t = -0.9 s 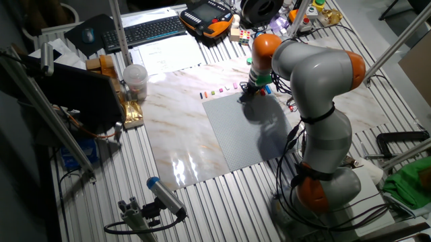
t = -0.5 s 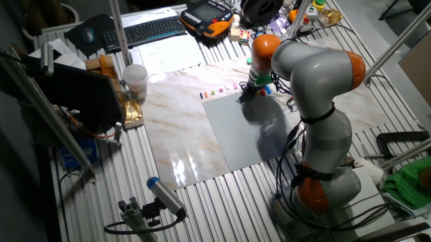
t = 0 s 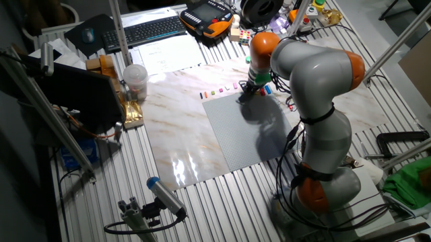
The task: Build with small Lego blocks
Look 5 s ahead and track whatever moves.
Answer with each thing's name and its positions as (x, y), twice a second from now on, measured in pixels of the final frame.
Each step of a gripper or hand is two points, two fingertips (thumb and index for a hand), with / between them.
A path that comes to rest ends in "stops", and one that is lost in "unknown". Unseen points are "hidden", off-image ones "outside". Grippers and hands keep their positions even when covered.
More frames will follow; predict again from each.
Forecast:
black robot gripper: (249, 94)/(253, 93) (248, 92)/(252, 91) (249, 93)/(253, 92) (249, 93)/(253, 93) (249, 93)/(253, 93) (249, 92)/(254, 91) (249, 91)/(254, 90) (251, 89)/(257, 88) (256, 86)/(261, 85) stops
human hand: outside outside outside outside outside outside outside outside (152, 9)/(150, 14) (152, 10)/(150, 16) (134, 12)/(132, 17)

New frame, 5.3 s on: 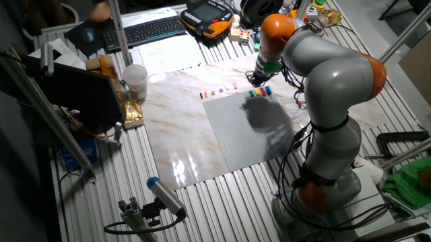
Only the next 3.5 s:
human hand: (110, 14)/(106, 19) (99, 29)/(93, 33) (94, 35)/(86, 39) stops

